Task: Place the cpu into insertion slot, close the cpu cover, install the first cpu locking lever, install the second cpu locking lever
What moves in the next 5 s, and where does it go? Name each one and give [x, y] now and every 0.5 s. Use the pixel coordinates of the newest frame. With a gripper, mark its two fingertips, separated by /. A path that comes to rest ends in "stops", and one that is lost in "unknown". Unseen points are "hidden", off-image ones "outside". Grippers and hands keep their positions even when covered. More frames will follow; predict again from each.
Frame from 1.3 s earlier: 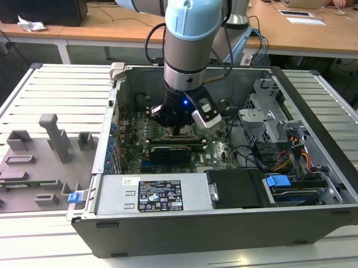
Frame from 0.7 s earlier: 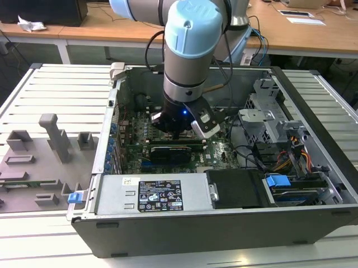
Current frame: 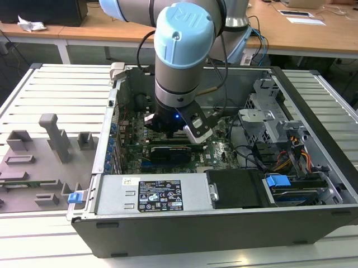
gripper: [170, 137]/[169, 137] [167, 138]/[167, 138] [166, 139]/[166, 139] [165, 138]/[165, 139] [164, 138]/[164, 138] stops

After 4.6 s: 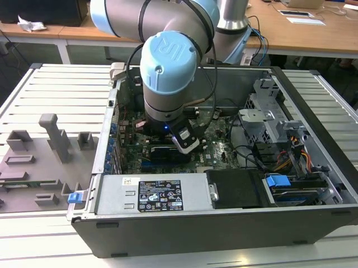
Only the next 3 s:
gripper: [162, 138]/[162, 138] [162, 137]/[162, 137] [162, 136]/[162, 136] [162, 132]/[162, 132] [162, 130]/[162, 130] stops

